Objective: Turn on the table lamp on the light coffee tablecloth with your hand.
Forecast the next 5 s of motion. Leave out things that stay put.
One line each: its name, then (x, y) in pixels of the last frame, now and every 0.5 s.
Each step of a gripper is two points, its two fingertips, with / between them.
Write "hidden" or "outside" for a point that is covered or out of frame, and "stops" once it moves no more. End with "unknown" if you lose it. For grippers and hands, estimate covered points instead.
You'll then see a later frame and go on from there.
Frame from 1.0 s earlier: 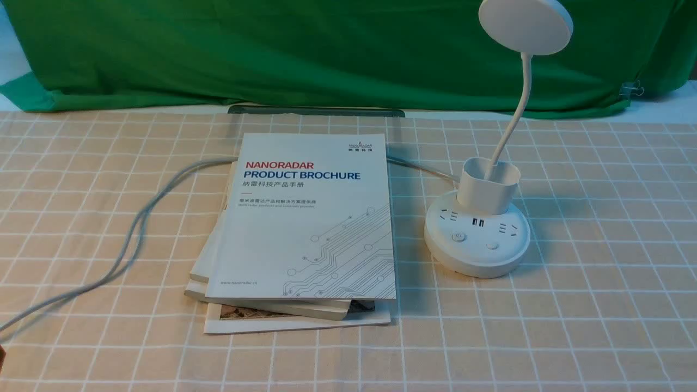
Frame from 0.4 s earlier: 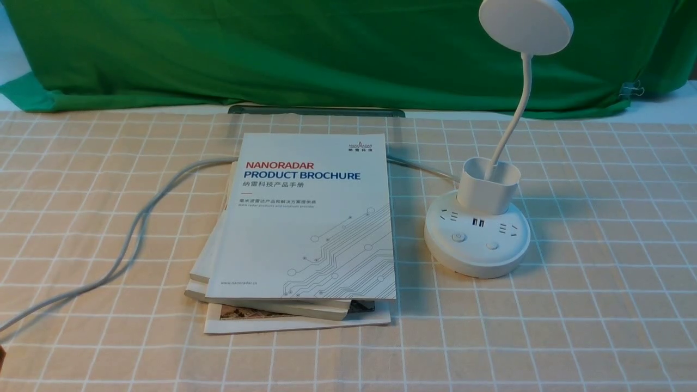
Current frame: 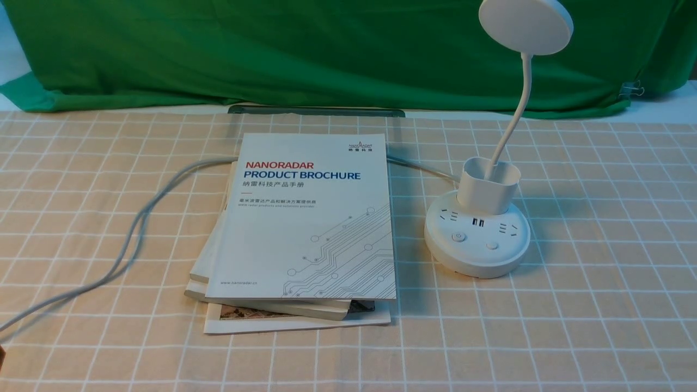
robot's right gripper: outside outside outside outside outside (604, 211)/(607, 210) (518, 227)/(520, 226) (504, 235)/(506, 234) (491, 229)/(493, 228) (492, 237)/(493, 236) (493, 244)/(495, 243)

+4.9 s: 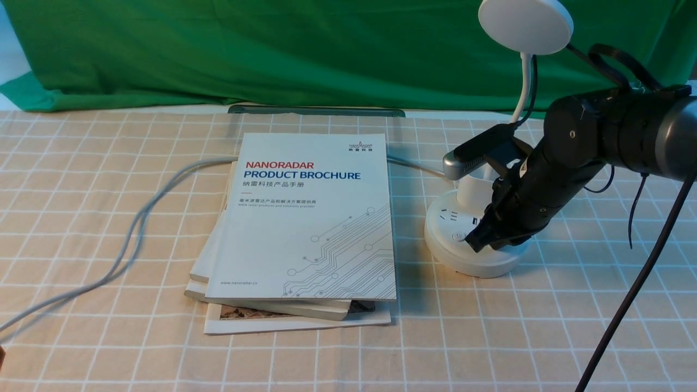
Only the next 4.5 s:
robot's right gripper: (494, 244)/(495, 243) (523, 215)/(526, 214) (689, 209)/(695, 207) outside outside outside outside stops

